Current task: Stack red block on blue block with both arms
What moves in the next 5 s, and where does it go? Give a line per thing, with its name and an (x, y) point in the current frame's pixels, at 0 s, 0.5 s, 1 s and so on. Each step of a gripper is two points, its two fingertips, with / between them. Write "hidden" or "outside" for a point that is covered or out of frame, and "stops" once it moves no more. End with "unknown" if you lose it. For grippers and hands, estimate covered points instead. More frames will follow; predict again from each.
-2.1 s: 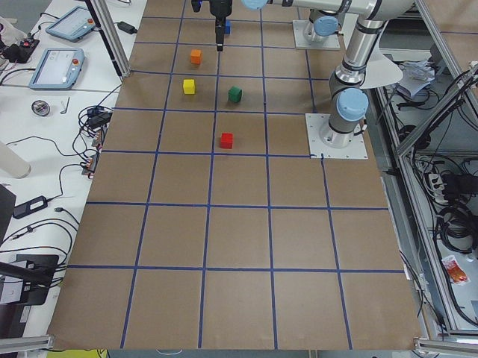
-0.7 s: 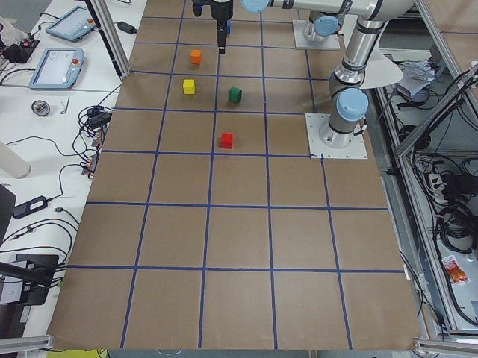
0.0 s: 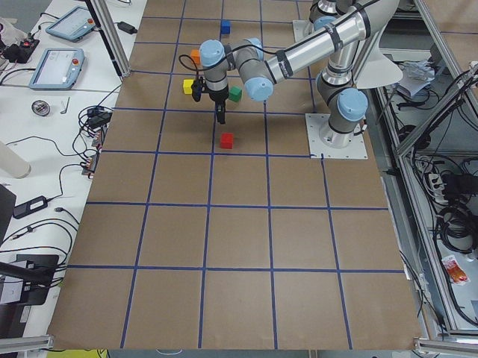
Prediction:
red block: (226, 140) (226, 140) (225, 139) (224, 135) (221, 107) (218, 78) (217, 67) (217, 69) stops
robot's left gripper: (223, 127)/(225, 111) (225, 143)/(228, 127) (224, 149)/(227, 135) (219, 141)/(222, 132) (206, 108)/(210, 100) (213, 77)/(215, 69) (219, 70)/(220, 62) (219, 72)/(220, 65) (219, 75)/(219, 66) (213, 73)/(214, 59) (211, 72)/(215, 58)

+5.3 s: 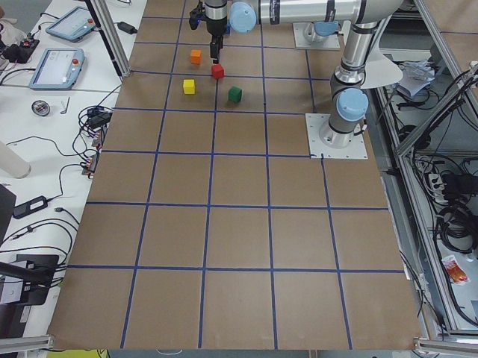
red block: (217, 72) (217, 72) (217, 72) (217, 72) (217, 72) (217, 72) (217, 72) (217, 72) (217, 72) (218, 65) (218, 51)
robot's left gripper: (217, 64)/(221, 50) (223, 48)/(228, 35) (221, 49)/(227, 36) (220, 52)/(224, 38) stops
robot's right gripper: outside outside outside (232, 8)/outside (225, 32)/(225, 21) (224, 53)/(223, 42) (223, 67)/(220, 56) (224, 73)/(219, 63) (227, 76)/(221, 66) (225, 76)/(221, 70) (224, 63)/(222, 57)

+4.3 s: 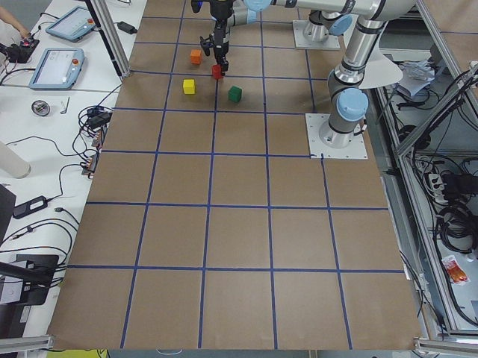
red block: (217, 72) (218, 57) (219, 44) (222, 34) (225, 24) (227, 18) stops
robot's right gripper: (225, 77)/(221, 69) (224, 72)/(221, 66) (227, 44)/(225, 38) (233, 27)/(232, 21) stops

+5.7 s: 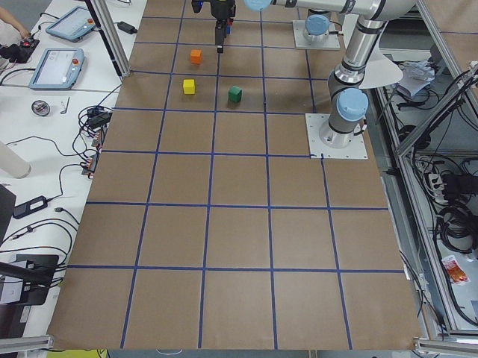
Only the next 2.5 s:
robot's right gripper: (234, 23)/(233, 14) (233, 8)/outside outside outside outside outside

